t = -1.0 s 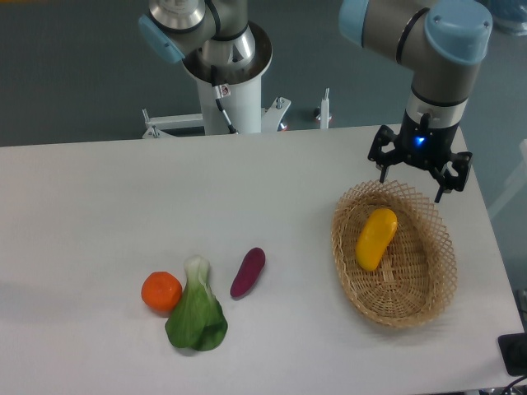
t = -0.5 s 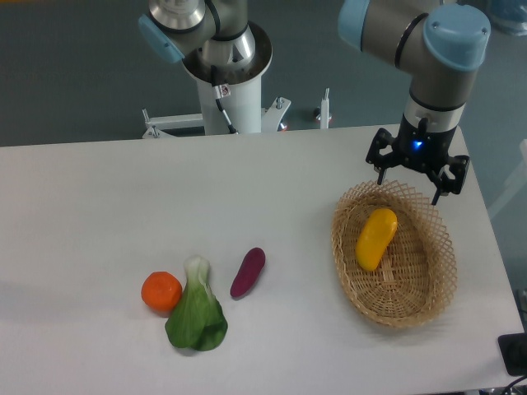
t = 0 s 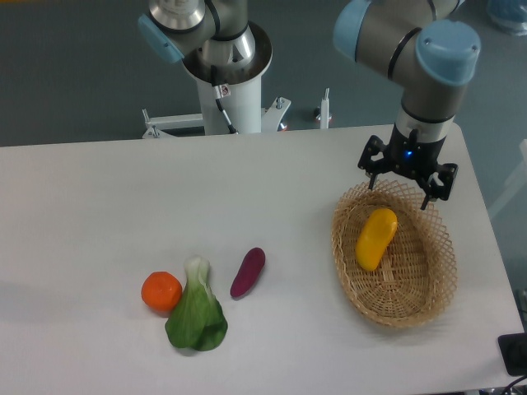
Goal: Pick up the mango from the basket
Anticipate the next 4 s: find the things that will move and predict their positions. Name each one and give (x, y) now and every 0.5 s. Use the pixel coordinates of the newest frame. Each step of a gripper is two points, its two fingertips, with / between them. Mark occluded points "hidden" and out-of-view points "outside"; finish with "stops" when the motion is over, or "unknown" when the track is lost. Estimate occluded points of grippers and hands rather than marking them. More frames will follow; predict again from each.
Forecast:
yellow mango: (376, 239) (376, 239) (376, 239) (376, 239) (376, 239) (378, 241) (388, 236) (398, 231) (406, 227)
gripper: (418, 205)/(371, 186) (406, 220)/(362, 202) (415, 233)/(372, 216) (400, 236)/(359, 219) (399, 237)/(359, 220) (394, 237)/(368, 227) (412, 236)/(384, 226) (426, 232)/(393, 225) (425, 215)/(390, 210)

